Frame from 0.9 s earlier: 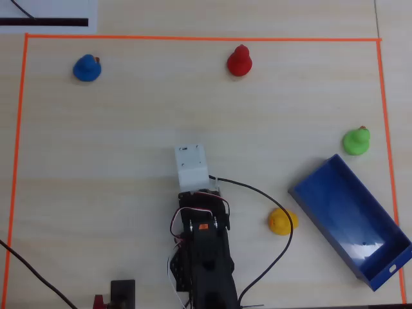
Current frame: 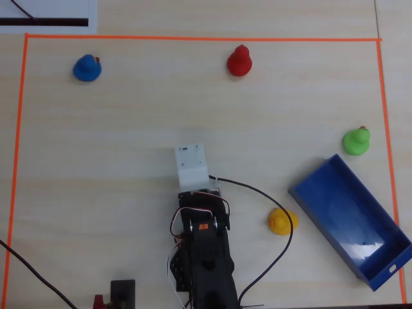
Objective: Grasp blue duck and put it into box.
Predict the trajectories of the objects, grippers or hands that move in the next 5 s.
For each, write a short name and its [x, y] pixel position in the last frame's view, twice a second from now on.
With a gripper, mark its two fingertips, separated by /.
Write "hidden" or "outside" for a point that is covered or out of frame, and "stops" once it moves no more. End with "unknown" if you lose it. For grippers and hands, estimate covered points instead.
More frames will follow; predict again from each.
black robot gripper: [190, 170]/[196, 169] [190, 170]/[196, 169] [190, 170]/[196, 169] [185, 163]/[192, 162] [148, 126]/[162, 123] [90, 77]/[117, 71] [72, 78]/[105, 65] [73, 73]/[103, 63] [73, 70]/[102, 63] [91, 56]/[117, 50] [113, 37]/[137, 33]

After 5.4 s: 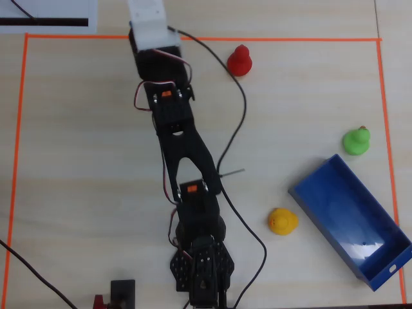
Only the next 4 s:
black robot gripper: [131, 23]/[153, 21] [236, 100]/[251, 108] [341, 178]/[350, 196] [356, 183]/[368, 209] [333, 171]/[349, 201] [255, 169]/[266, 182] [192, 170]/[198, 169] stops

